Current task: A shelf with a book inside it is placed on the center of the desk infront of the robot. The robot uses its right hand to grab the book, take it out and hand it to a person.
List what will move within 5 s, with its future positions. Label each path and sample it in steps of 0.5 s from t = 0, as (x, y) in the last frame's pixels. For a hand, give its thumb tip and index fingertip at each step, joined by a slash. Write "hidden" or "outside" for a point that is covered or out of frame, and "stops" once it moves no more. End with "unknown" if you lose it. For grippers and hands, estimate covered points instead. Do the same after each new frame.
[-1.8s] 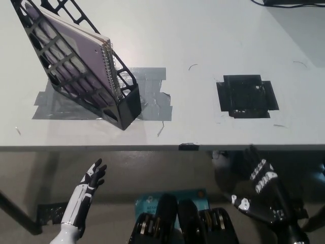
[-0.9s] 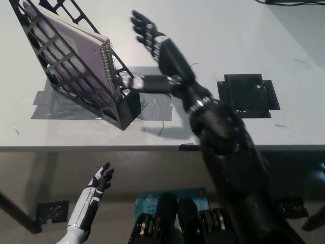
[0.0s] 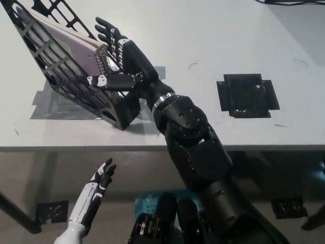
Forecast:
purple spiral notebook: (74, 61) (78, 58) (78, 58) (77, 59) (76, 59) (73, 61) (72, 62) (72, 61) (72, 61) (71, 57) (65, 50)
left robot hand: (109, 170)/(111, 159) (111, 167)/(112, 155) (111, 164)/(113, 152) (111, 163)/(113, 152) (113, 161)/(114, 150) (114, 161)/(115, 150) (115, 160)/(117, 148) (116, 159)/(118, 147) (116, 158)/(118, 146) (117, 158)/(118, 146) (120, 163)/(119, 145)
right robot hand: (77, 79)/(96, 18) (80, 59)/(107, 0) (85, 48)/(116, 0) (78, 70)/(101, 11) (71, 82)/(90, 23) (70, 88)/(86, 33) (69, 90)/(85, 35) (70, 94)/(89, 41) (77, 96)/(98, 53) (84, 88)/(106, 59) (77, 66)/(87, 29)

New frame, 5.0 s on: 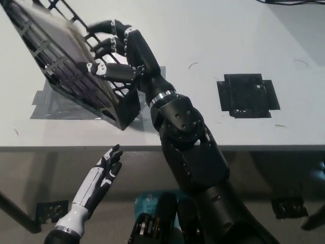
purple spiral notebook: (65, 50) (73, 57) (74, 56) (76, 55) (78, 55) (82, 46) (96, 28) (143, 26) (214, 21) (231, 29) (208, 3)
left robot hand: (120, 163)/(119, 145) (122, 163)/(119, 144) (121, 160)/(120, 142) (121, 158)/(121, 141) (122, 157)/(122, 140) (124, 156)/(125, 139) (125, 156)/(127, 139) (125, 157)/(128, 140) (125, 161)/(127, 145) (124, 163)/(127, 148) (124, 167)/(126, 151)
right robot hand: (77, 66)/(87, 29) (69, 77)/(91, 12) (71, 80)/(92, 19) (82, 67)/(98, 27) (93, 52)/(105, 32) (103, 34)/(115, 22) (120, 0)/(133, 0) outside outside (282, 2)/(290, 4) (256, 13)/(261, 23)

